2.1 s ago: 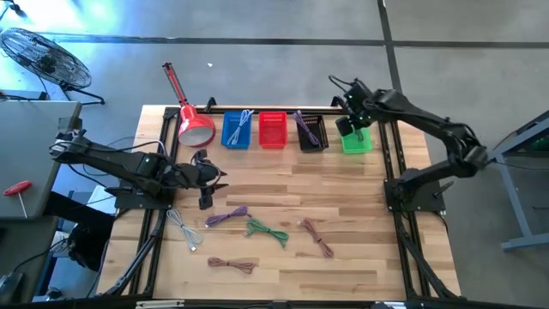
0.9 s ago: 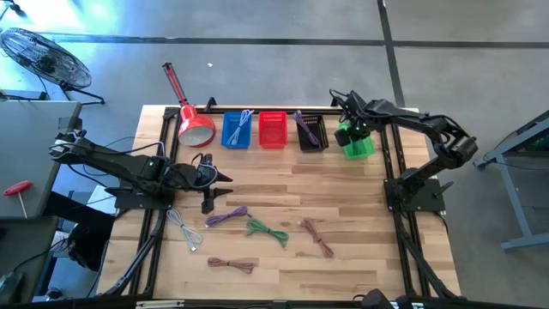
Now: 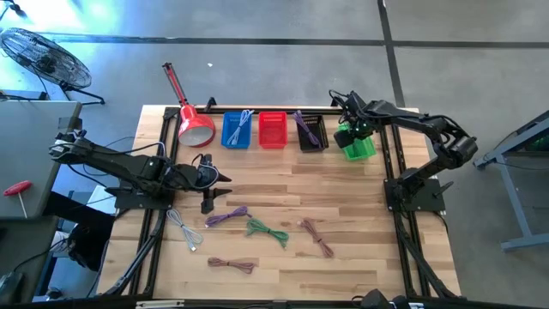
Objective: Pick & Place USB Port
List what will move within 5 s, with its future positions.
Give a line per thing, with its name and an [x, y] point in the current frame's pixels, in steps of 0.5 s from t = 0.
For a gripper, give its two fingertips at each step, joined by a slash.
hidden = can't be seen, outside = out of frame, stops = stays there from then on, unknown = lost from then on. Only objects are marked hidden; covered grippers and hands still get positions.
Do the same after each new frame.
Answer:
robot's right gripper: [347, 141]/[356, 137] [347, 133]/[356, 130] [345, 129]/[352, 125] [324, 166]/[322, 154] [324, 203]/[318, 188] [322, 211]/[317, 198] [320, 208]/[316, 194] [319, 207]/[315, 193] [317, 203]/[315, 189] [316, 199]/[314, 185] [315, 196]/[314, 182]

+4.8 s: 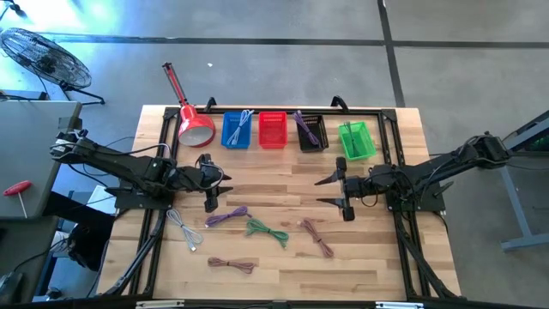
robot's right gripper: [316, 199]/[314, 185] [314, 195]/[313, 181] [311, 196]/[310, 183] [311, 201]/[309, 188] [310, 206]/[307, 192] [321, 212]/[321, 201] [316, 239]/[317, 229] [312, 237]/[315, 227] [313, 233]/[315, 222] [310, 236]/[313, 226] [308, 230]/[308, 228]

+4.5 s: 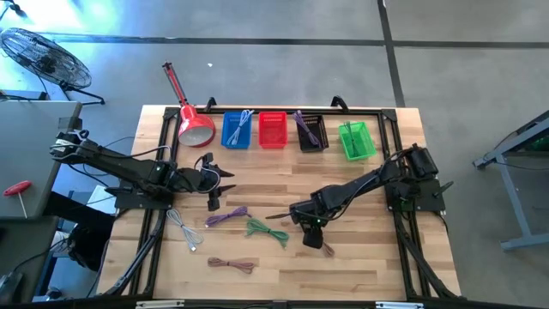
pink USB cable: [318, 238] hidden hidden hidden [295, 206] [277, 214] [275, 213] [273, 213] [272, 211] [271, 208] [270, 202]
robot's left gripper: [235, 176]/[236, 185] [235, 177]/[236, 186] [235, 177]/[236, 186] [236, 176]/[237, 185] [241, 181]/[241, 190] [256, 196]/[253, 206] [271, 210]/[268, 220] [280, 201]/[279, 211] [281, 201]/[280, 212] [280, 207]/[280, 209] [280, 201]/[280, 203]
robot's right gripper: [310, 236]/[313, 226] [308, 230]/[308, 228] [306, 227]/[306, 227] [309, 213]/[309, 213] [297, 203]/[297, 203] [275, 213]/[275, 213] [273, 213]/[273, 213] [273, 211]/[273, 211] [272, 210]/[272, 210] [270, 208]/[270, 207] [272, 205]/[272, 195]

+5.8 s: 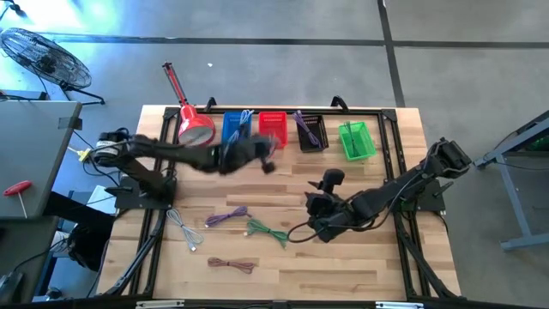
pink USB cable: [272, 142] [263, 111] [270, 121] [274, 123] [277, 124] stops
robot's left gripper: [274, 134]/[275, 135] [270, 111]/[270, 111] [271, 123]/[272, 123] [269, 126]/[270, 127] [270, 127]/[272, 130] [271, 129]/[274, 132] [267, 152]/[267, 155] [246, 171]/[246, 175] [238, 171]/[239, 175] [237, 189]/[238, 199] [240, 217]/[239, 233]

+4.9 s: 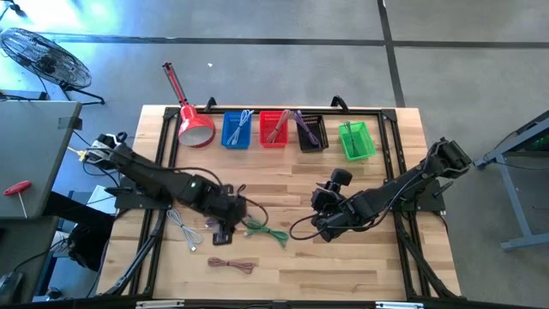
green USB cable: [267, 232] [267, 232] [267, 232] [267, 232] [267, 232] [267, 232] [267, 232] [269, 232] [281, 223] [292, 222] [294, 229]
robot's left gripper: [237, 214]/[236, 229] [240, 217]/[239, 233] [244, 216]/[242, 231] [257, 220]/[252, 235] [263, 216]/[259, 229] [263, 222]/[259, 234] [264, 229]/[261, 239] [264, 235]/[264, 235] [266, 213]/[266, 213] [293, 218]/[293, 218] [293, 225]/[293, 225]
robot's right gripper: [314, 191]/[317, 183] [314, 191]/[317, 183] [313, 191]/[317, 184] [317, 189]/[320, 182] [327, 184]/[330, 177] [327, 182]/[331, 176] [326, 183]/[330, 177] [325, 184]/[329, 177] [323, 181]/[328, 175] [326, 193]/[332, 187] [319, 220]/[323, 212]

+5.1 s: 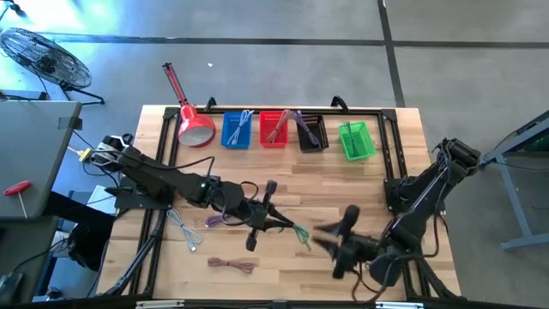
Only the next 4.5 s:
green USB cable: [294, 230] [293, 234] [290, 236] [292, 237] [296, 235] [309, 215] [332, 176] [345, 140] [359, 130] [356, 135]
robot's left gripper: [293, 226]/[293, 226] [291, 229]/[291, 230] [290, 230]/[290, 230] [295, 233]/[295, 233] [295, 228]/[294, 230] [290, 223]/[287, 230] [285, 221]/[281, 229] [285, 213]/[282, 222] [284, 206]/[283, 214] [278, 206]/[276, 214]
robot's right gripper: [313, 236]/[315, 226] [301, 242]/[301, 233] [293, 242]/[293, 232] [290, 242]/[289, 232] [289, 235]/[289, 234] [300, 215]/[300, 214] [323, 170]/[324, 169] [365, 123]/[365, 122] [353, 109]/[353, 109] [350, 121]/[350, 120]

